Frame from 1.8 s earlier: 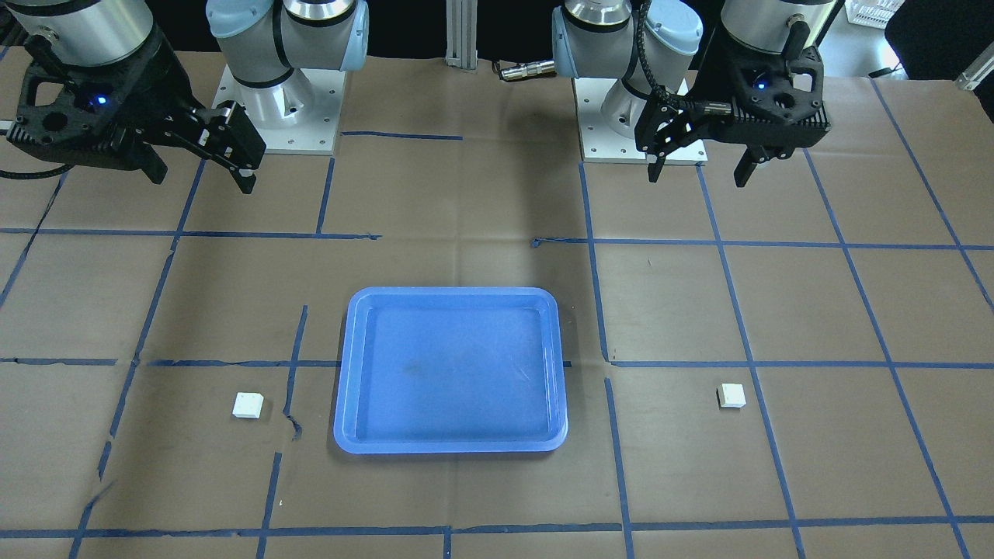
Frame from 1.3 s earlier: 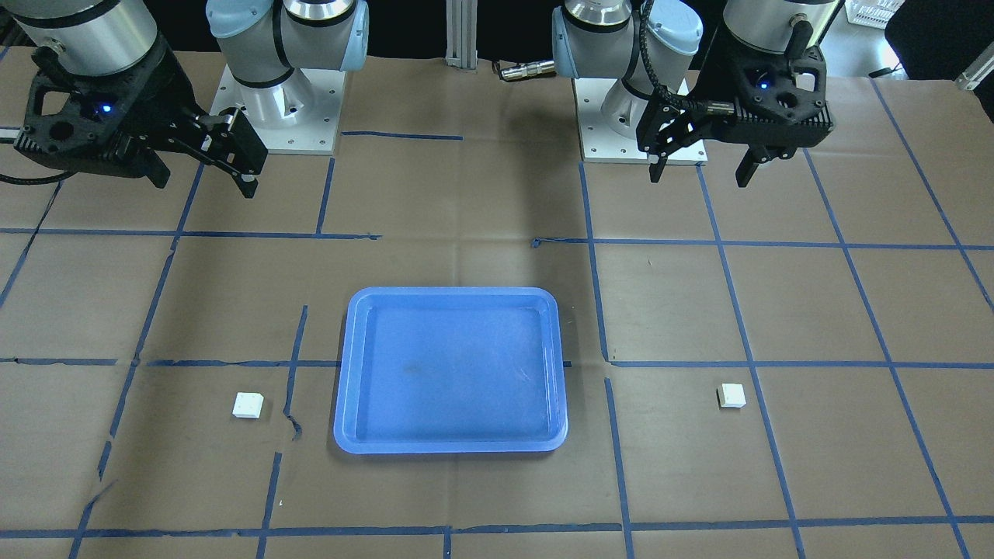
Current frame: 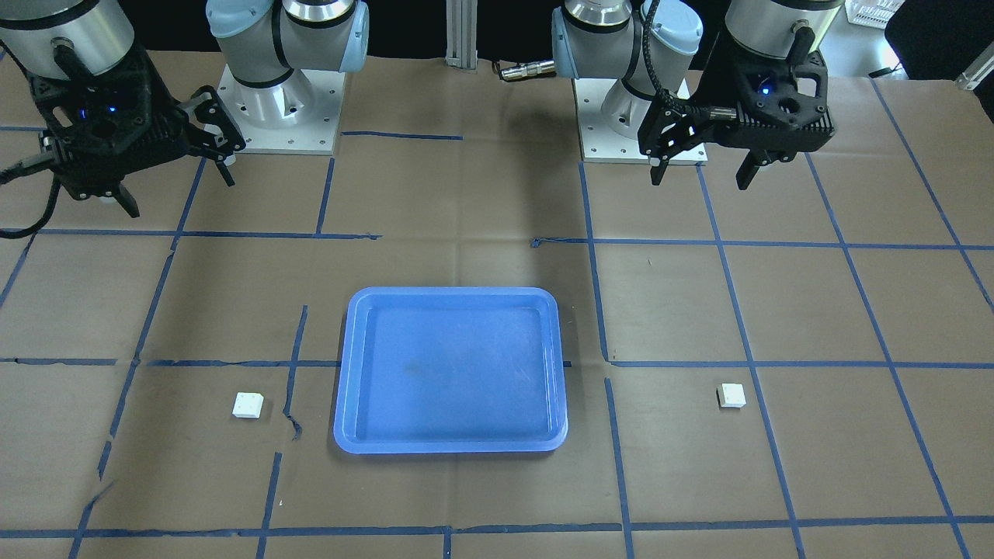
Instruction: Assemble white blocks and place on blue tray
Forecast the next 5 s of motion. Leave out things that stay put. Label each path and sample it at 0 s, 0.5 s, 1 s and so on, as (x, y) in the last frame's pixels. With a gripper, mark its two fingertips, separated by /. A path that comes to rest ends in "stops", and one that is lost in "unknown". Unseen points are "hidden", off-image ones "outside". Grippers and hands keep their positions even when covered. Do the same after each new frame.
robot's left gripper: (737, 186)/(659, 182) (783, 208)/(712, 209) (819, 262)/(760, 271) (800, 330)/(744, 338) (788, 374)/(732, 377) (768, 392)/(718, 391) (752, 395)/(713, 393) (739, 397)/(718, 396) (664, 396)/(642, 390) (553, 371)/(534, 360) (488, 348)/(480, 329)
robot's right gripper: (224, 184)/(138, 212) (141, 213)/(84, 277) (120, 273)/(82, 344) (176, 349)/(145, 417) (230, 367)/(215, 428) (248, 371)/(239, 428) (251, 376)/(242, 433) (249, 377)/(238, 434) (246, 378)/(236, 432) (250, 388)/(244, 423) (249, 396)/(245, 418)

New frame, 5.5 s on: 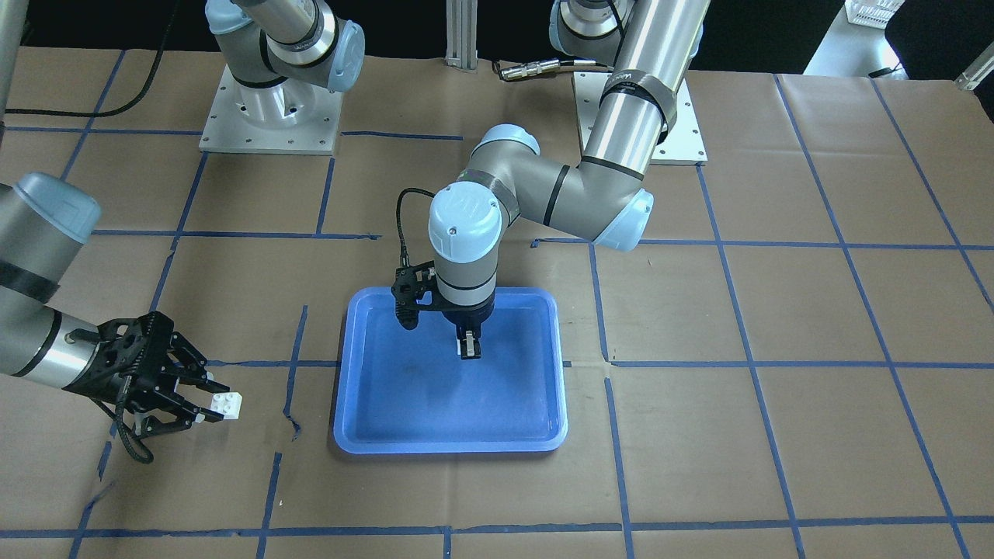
white block: (227, 405) (239, 384) (276, 373) (331, 370) (387, 367) (414, 363) (429, 359) (441, 355) stops
robot's left gripper: (468, 350)/(467, 331) (466, 360)/(465, 339) (469, 370)/(466, 325) (487, 339)/(480, 285) (530, 273)/(515, 216) (628, 243)/(585, 191) (695, 214)/(622, 184) (695, 185)/(619, 184) (705, 188)/(631, 190) stops
robot's right gripper: (229, 394)/(224, 418) (234, 372)/(229, 395) (259, 356)/(254, 378) (312, 358)/(308, 380) (388, 356)/(384, 377) (435, 354)/(430, 374) (444, 347)/(440, 366) (443, 344)/(440, 363) stops

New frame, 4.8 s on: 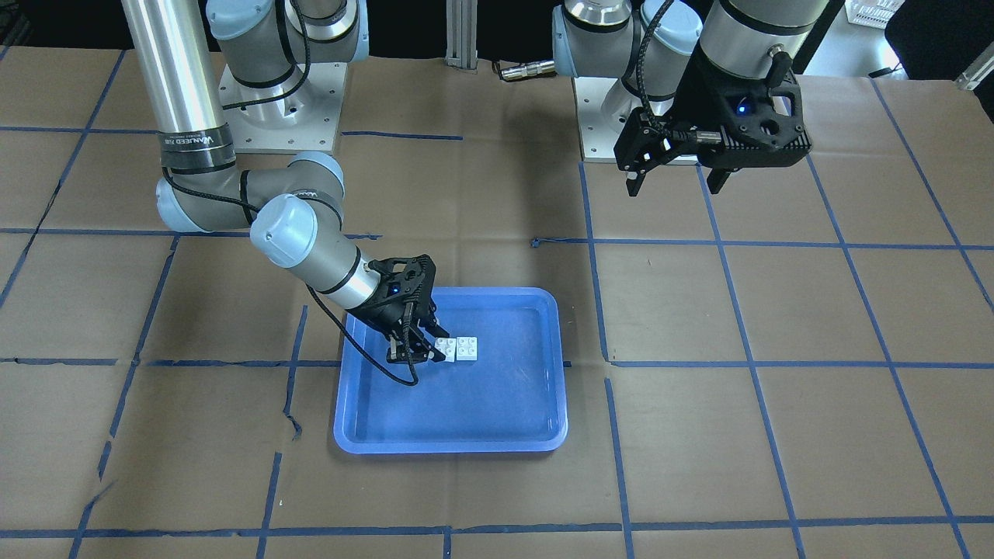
robot's right gripper: (447, 339)/(443, 357) (447, 339)/(444, 358) (447, 339)/(444, 357) (448, 338)/(445, 357) (448, 338)/(445, 357) (448, 337)/(445, 357) (448, 335)/(444, 359) (447, 329)/(440, 367) (428, 301)/(404, 356) (369, 278)/(310, 316) (279, 213)/(199, 221)

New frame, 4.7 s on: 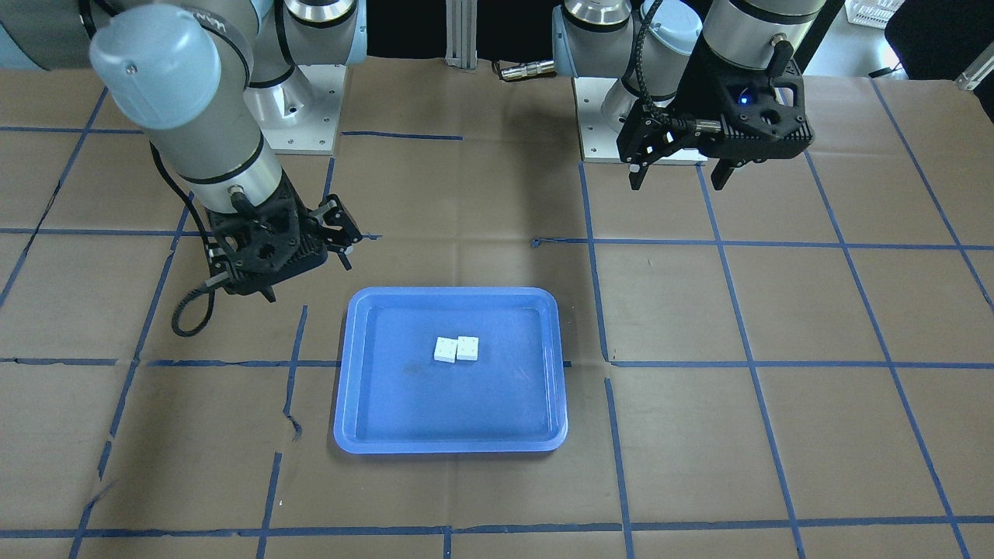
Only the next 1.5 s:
robot's right gripper: (343, 266)/(275, 295) (260, 186)/(177, 187) (261, 165)/(180, 157) (269, 176)/(190, 167)

